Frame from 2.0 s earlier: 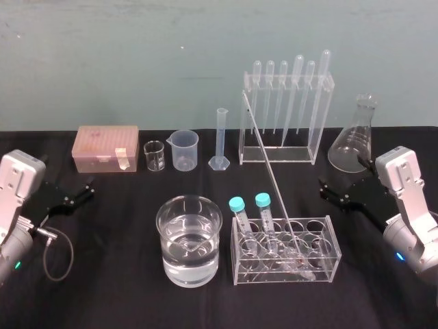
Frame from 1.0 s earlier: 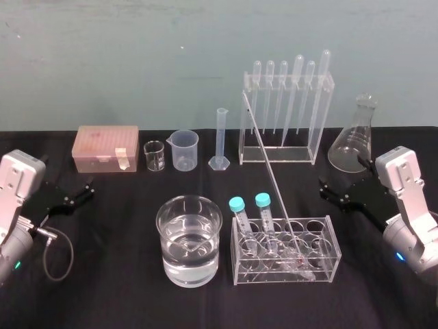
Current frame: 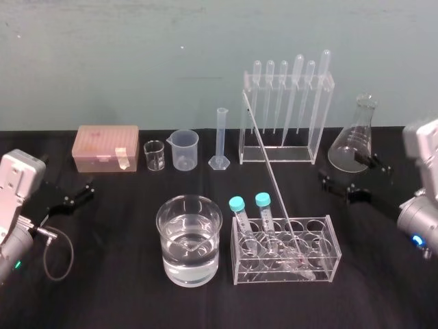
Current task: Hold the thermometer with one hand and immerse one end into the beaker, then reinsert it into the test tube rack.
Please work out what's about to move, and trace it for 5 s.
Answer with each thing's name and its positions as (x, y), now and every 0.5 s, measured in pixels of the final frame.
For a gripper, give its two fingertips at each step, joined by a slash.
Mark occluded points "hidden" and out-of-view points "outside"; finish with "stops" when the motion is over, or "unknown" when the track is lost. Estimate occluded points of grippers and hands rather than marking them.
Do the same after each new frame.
glass thermometer: (273, 177) (273, 177) (273, 177) (273, 177) (273, 177) (273, 177) (272, 176) (270, 169) (284, 153) (296, 102) (232, 88)
robot's right gripper: (314, 170)/(348, 153) (281, 145)/(305, 125) (242, 142)/(265, 122) (227, 148)/(251, 129) (227, 148)/(251, 129) (232, 143)/(245, 133) (240, 139)/(243, 137) (239, 130)/(241, 128) (263, 110)/(265, 108) (278, 67)/(280, 65) outside

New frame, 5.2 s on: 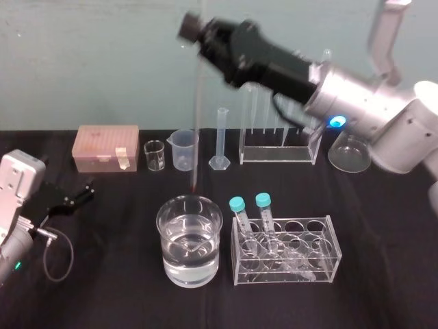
glass thermometer: (198, 87) (195, 127) (192, 166) (191, 175) (189, 176) stops
robot's right gripper: (171, 27)/(172, 25) (157, 106)/(158, 103) (162, 139)/(163, 136) (161, 140)/(162, 137) (159, 143)/(160, 140) stops

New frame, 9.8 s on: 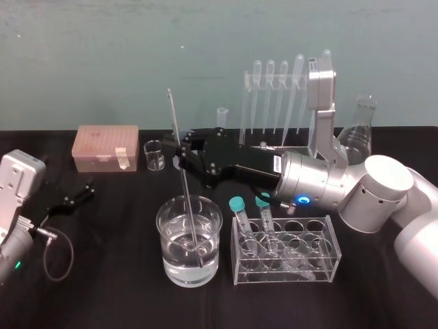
glass thermometer: (184, 178) (184, 178) (184, 171) (186, 135) (239, 62) (294, 76) (304, 123) (297, 145) (292, 159) (289, 167) (288, 171)
robot's right gripper: (155, 145)/(156, 142) (156, 146)/(157, 143) (155, 145)/(156, 142) (156, 116)/(157, 113) outside (279, 35)/(281, 33) (286, 82)/(287, 80) (277, 105)/(279, 103) (272, 122)/(274, 120) (267, 130)/(269, 128) (266, 131)/(269, 127)

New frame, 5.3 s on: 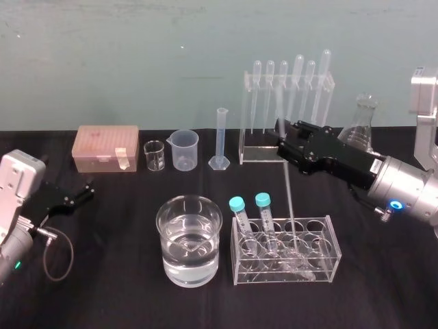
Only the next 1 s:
glass thermometer: (287, 174) (281, 176) (274, 178)
robot's right gripper: (261, 132)/(270, 123) (256, 138)/(274, 118) (299, 112)/(332, 100)

